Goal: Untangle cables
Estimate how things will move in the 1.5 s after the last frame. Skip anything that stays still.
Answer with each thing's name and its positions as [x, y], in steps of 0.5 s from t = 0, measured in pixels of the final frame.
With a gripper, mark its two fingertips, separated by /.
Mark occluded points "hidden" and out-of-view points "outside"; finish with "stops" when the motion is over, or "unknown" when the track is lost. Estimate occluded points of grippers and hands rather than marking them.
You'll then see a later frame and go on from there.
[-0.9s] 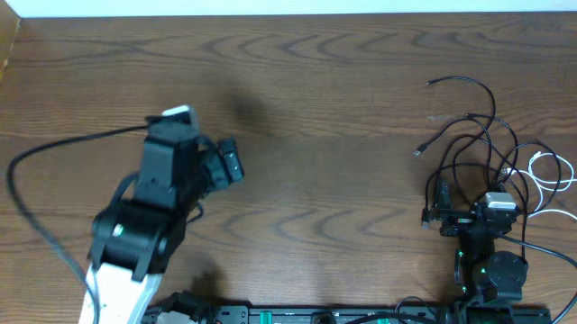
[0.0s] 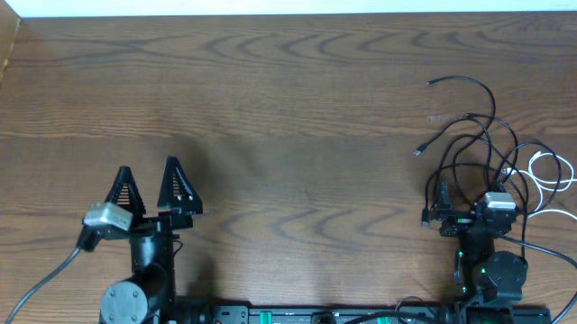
robot's left gripper: [129, 166]/[173, 158] [151, 172]/[192, 168] [173, 185]/[211, 178] [176, 187]/[214, 180]

